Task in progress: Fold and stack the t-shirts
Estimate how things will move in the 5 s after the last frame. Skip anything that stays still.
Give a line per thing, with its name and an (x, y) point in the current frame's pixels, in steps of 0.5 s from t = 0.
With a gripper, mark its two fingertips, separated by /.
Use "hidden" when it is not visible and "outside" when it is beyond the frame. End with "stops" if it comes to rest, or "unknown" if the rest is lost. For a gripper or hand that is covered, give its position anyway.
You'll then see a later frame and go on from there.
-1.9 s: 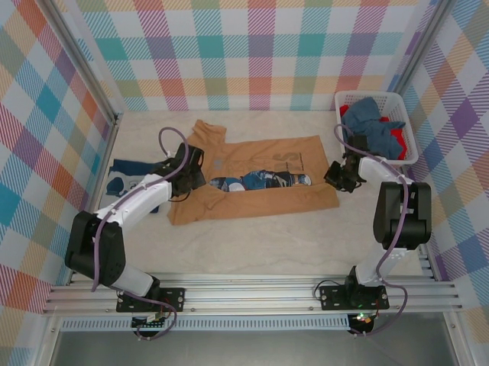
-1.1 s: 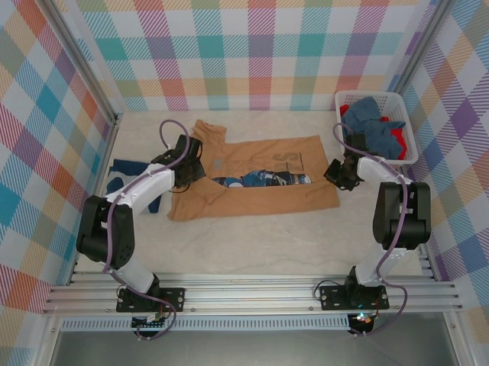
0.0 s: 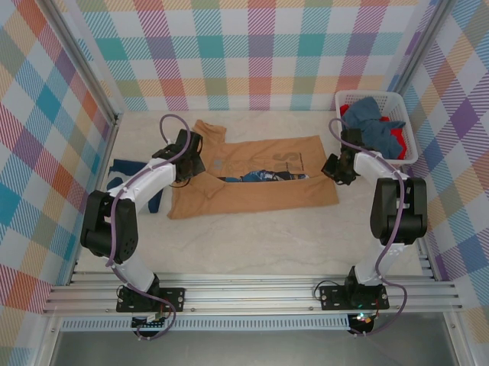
orange t-shirt: (248, 173) (248, 173) (248, 173) (248, 173) (248, 173) (248, 174) (248, 180) (249, 200) (247, 207) (247, 211) (246, 212)
robot's left gripper: (190, 169)/(190, 169) (189, 170)/(189, 170) (172, 178)/(189, 170) (164, 228)/(176, 214) (171, 223)/(177, 212) (171, 217)/(171, 217) (166, 221)/(166, 221) (156, 230)/(156, 230) (153, 245)/(153, 245) (154, 249)/(154, 249) (147, 245)/(158, 230)
robot's right gripper: (329, 175)/(329, 175) (328, 174)/(328, 174) (326, 171)/(335, 176) (332, 207)/(339, 214) (331, 203)/(336, 208) (335, 206)/(335, 206) (340, 215)/(340, 215) (347, 235)/(347, 235) (344, 247)/(344, 247) (343, 250)/(343, 250) (346, 234)/(350, 240)

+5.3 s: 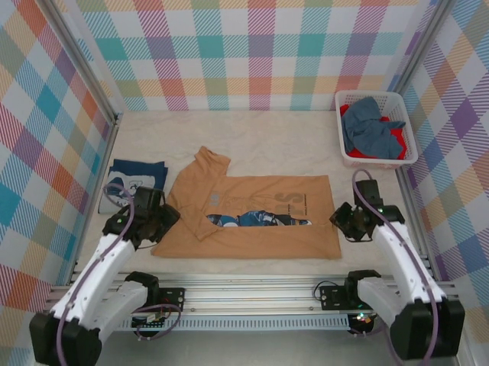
robot's left gripper: (163, 228)/(174, 217) (177, 221)/(187, 212) (172, 213)/(181, 205) (174, 213)/(181, 207) (179, 210)/(180, 209) (179, 205)/(180, 205) (178, 201)/(180, 199) (177, 203)/(181, 200) (169, 193)/(179, 185) (178, 197)/(187, 191) (190, 196)/(196, 192)
robot's right gripper: (334, 221)/(340, 226) (320, 219)/(327, 224) (274, 224)/(280, 225) (240, 244)/(247, 243) (191, 240)/(199, 235) (197, 238)/(204, 233) (202, 232)/(202, 232) (202, 227)/(202, 227) (214, 208)/(214, 208) (225, 206)/(227, 206) (233, 201)/(238, 203)

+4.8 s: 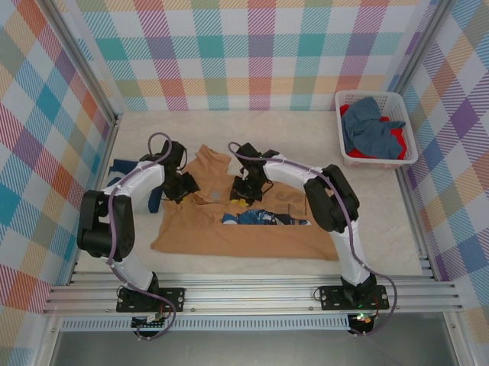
robot's left gripper: (186, 198)/(195, 193) (197, 189)/(197, 189) (197, 188)/(203, 184) (204, 195)/(212, 191) (181, 220)/(187, 216) (180, 223)/(185, 220) (178, 227)/(183, 224) (179, 183)/(187, 177) (183, 197)/(190, 192) (168, 203)/(175, 198) (173, 190)/(182, 183)
robot's right gripper: (233, 203)/(238, 205) (234, 199)/(239, 200) (253, 201)/(259, 203) (298, 206)/(303, 209) (323, 227)/(327, 231) (330, 227)/(330, 227) (334, 226)/(334, 226) (320, 182)/(326, 184) (316, 187)/(323, 190) (312, 175)/(322, 178) (314, 173)/(325, 175)

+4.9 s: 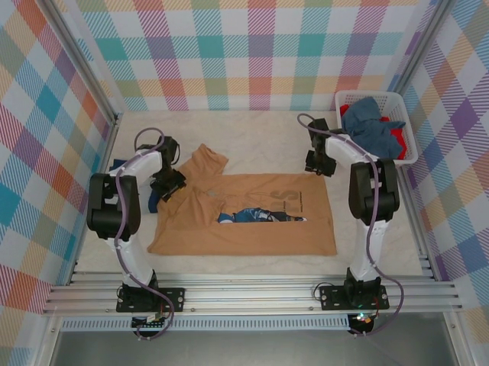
orange t-shirt: (241, 210) (241, 210) (241, 210) (241, 210) (241, 210) (241, 210) (241, 209) (241, 209) (242, 212) (243, 217) (245, 222)
robot's left gripper: (170, 198)/(179, 192) (180, 172)/(189, 165) (183, 163)/(192, 156) (188, 154)/(197, 146) (193, 144)/(201, 137) (198, 148)/(204, 143) (203, 143)/(204, 143) (202, 143)/(202, 143) (193, 167)/(193, 167) (176, 203)/(176, 203) (177, 218)/(177, 218)
robot's right gripper: (313, 171)/(324, 173) (317, 170)/(327, 173) (316, 171)/(323, 173) (320, 173)/(320, 173) (320, 175)/(320, 175) (320, 175)/(320, 175) (320, 174)/(320, 174) (319, 165)/(319, 165) (320, 181)/(320, 181) (324, 195)/(324, 195) (327, 198)/(327, 198)

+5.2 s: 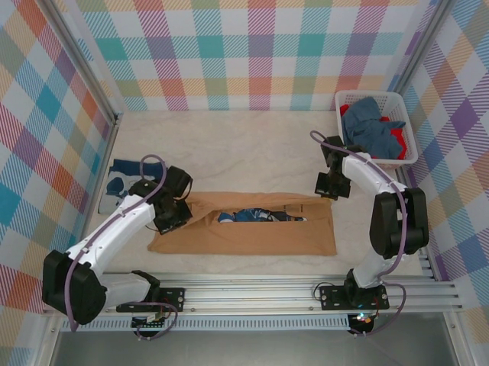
robot's left gripper: (179, 224)/(179, 224) (177, 226)/(177, 226) (178, 236)/(179, 236) (170, 236)/(170, 236) (174, 240)/(175, 240) (171, 230)/(184, 226) (187, 217)/(196, 213) (192, 224)/(199, 221) (198, 225)/(198, 225) (205, 232)/(205, 232) (215, 237)/(216, 237)
robot's right gripper: (328, 198)/(328, 198) (328, 198)/(328, 198) (328, 204)/(328, 204) (330, 207)/(330, 207) (329, 216)/(329, 216) (332, 213)/(336, 214) (330, 213)/(331, 213) stops

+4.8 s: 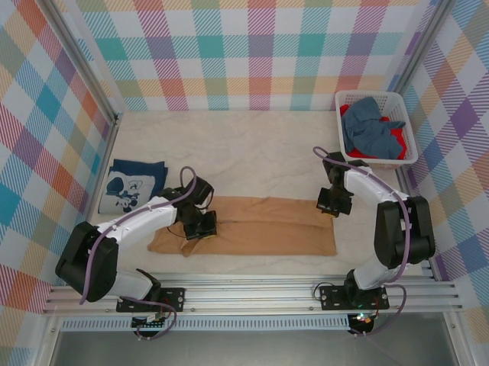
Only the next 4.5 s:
robot's left gripper: (213, 235)/(213, 235) (219, 240)/(220, 240) (194, 203)/(206, 197) (164, 194)/(174, 188) (167, 191)/(173, 187) (161, 193)/(170, 188) (168, 195)/(171, 193) (166, 186)/(166, 186) (163, 184)/(163, 184) (158, 182)/(169, 175)
robot's right gripper: (328, 214)/(329, 214) (328, 215)/(328, 215) (323, 206)/(329, 208) (326, 197)/(332, 200) (326, 198)/(330, 199) (326, 198)/(330, 200) (327, 198)/(329, 200) (330, 196)/(330, 196) (335, 195)/(335, 195) (330, 191)/(338, 194)

